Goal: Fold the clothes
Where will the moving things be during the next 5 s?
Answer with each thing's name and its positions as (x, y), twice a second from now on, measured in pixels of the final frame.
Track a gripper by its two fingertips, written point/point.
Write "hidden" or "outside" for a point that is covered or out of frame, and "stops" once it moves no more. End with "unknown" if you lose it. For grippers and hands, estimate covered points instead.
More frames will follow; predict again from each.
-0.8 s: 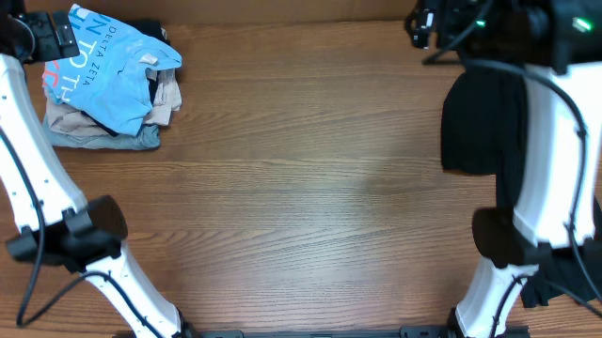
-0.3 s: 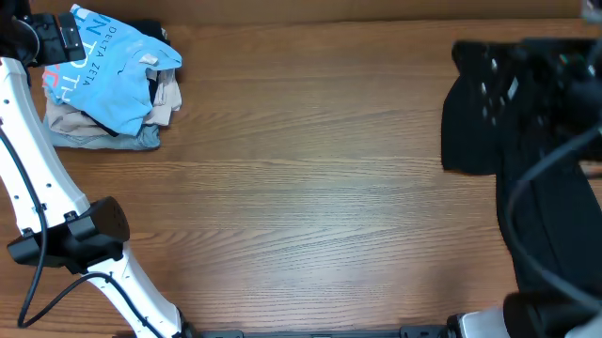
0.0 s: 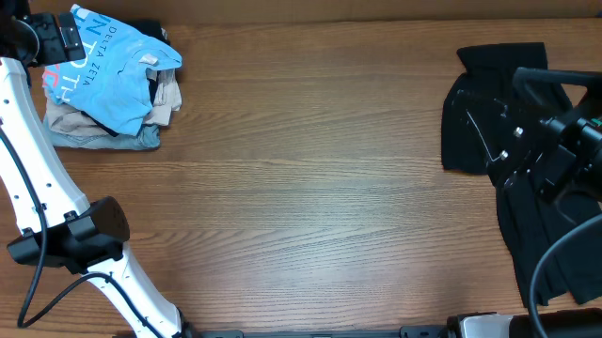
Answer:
robot's left gripper: (12, 52)/(74, 42) (12, 52)/(74, 42) (12, 53)/(74, 42) (13, 53)/(74, 42) (12, 53)/(74, 42) (12, 53)/(74, 42) (13, 53)/(74, 42) (13, 53)/(74, 42) (13, 53)/(74, 42) (80, 71)/(140, 69) (129, 119)/(187, 125)
robot's right gripper: (443, 122)/(503, 92) (457, 67)/(532, 52) (438, 45)/(506, 33) (438, 134)/(498, 125) (427, 182)/(481, 173) (422, 196)/(473, 189) stops

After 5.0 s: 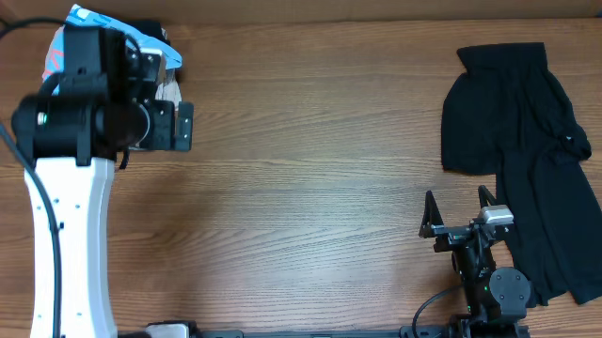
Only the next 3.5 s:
robot's left gripper: (129, 119)/(187, 125) (146, 126)/(202, 135) (156, 172)/(211, 182) (161, 190)/(214, 197) (165, 195)/(216, 202) stops

